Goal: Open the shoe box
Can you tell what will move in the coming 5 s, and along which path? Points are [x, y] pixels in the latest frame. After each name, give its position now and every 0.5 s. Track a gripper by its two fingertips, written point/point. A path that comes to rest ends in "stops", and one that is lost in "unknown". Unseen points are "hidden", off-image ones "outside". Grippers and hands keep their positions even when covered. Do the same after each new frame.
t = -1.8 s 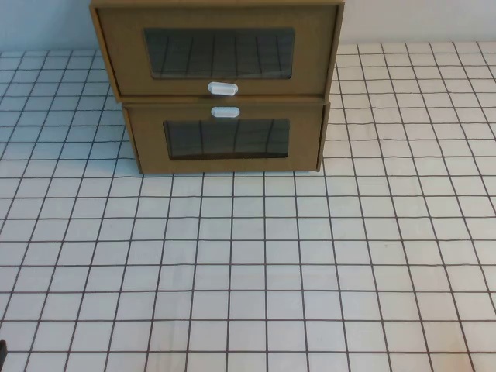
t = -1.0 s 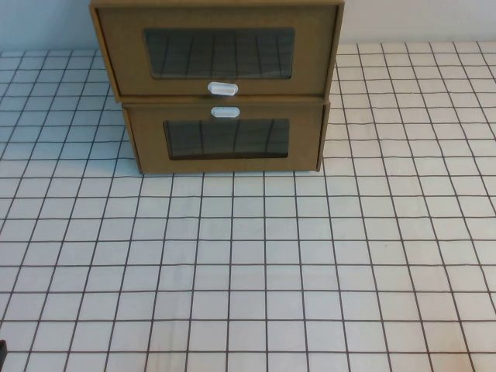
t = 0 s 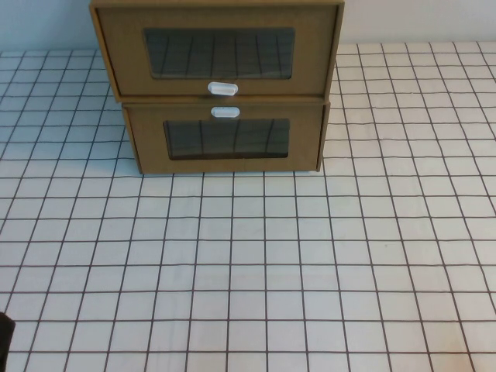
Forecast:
left gripper: [3, 313]/[13, 322] [2, 305]/[12, 312] [47, 195]/[56, 199] outside outside outside outside outside outside outside outside

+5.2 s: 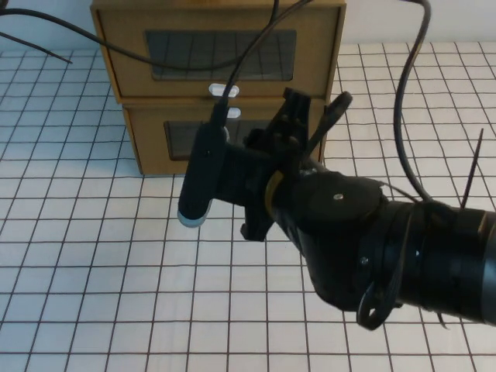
brown cardboard shoe box drawer: [222, 53] [222, 56] [223, 59] [223, 61] [223, 61] [223, 61] [223, 61] [224, 61] [228, 71] [234, 94] [236, 112]
left gripper: outside outside outside outside outside [214, 0]/[218, 2] [215, 0]/[219, 3] [217, 0]/[221, 3] [225, 1]/[226, 7] stops
right gripper: [250, 136]/[237, 170] [243, 120]/[233, 151] [236, 103]/[228, 131] [231, 90]/[225, 115] [229, 92]/[225, 111] [227, 93]/[225, 104] [226, 94]/[225, 103] [228, 94]/[226, 103] [232, 108]/[230, 116] [241, 160]/[239, 170] [268, 204]/[260, 225]

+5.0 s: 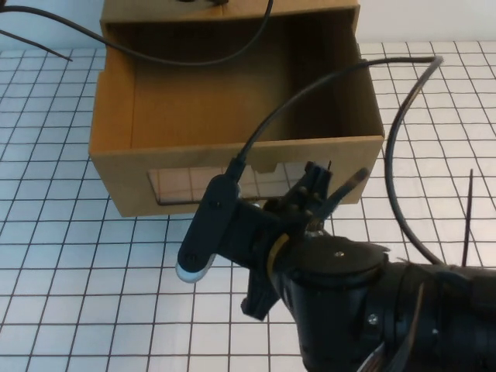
left gripper: [223, 0]/[226, 2] outside outside outside outside [6, 303]/[19, 308] [20, 316]/[32, 321] [32, 326]/[43, 332] [32, 326]/[43, 332] [32, 326]/[43, 332] [19, 327]/[27, 332]
right gripper: [268, 204]/[260, 225] [356, 167]/[334, 208] [409, 145]/[378, 198] outside outside outside outside outside outside outside outside

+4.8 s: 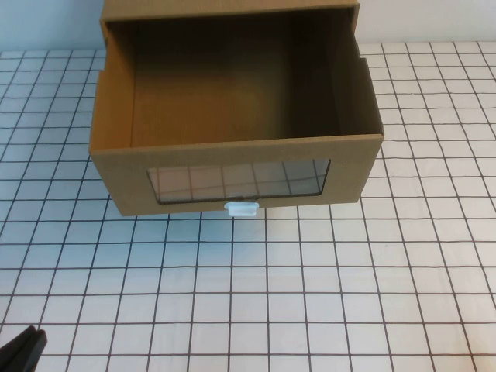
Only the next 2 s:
left gripper: [32, 326]/[43, 332] [0, 327]/[3, 333] [1, 343]/[7, 343] stops

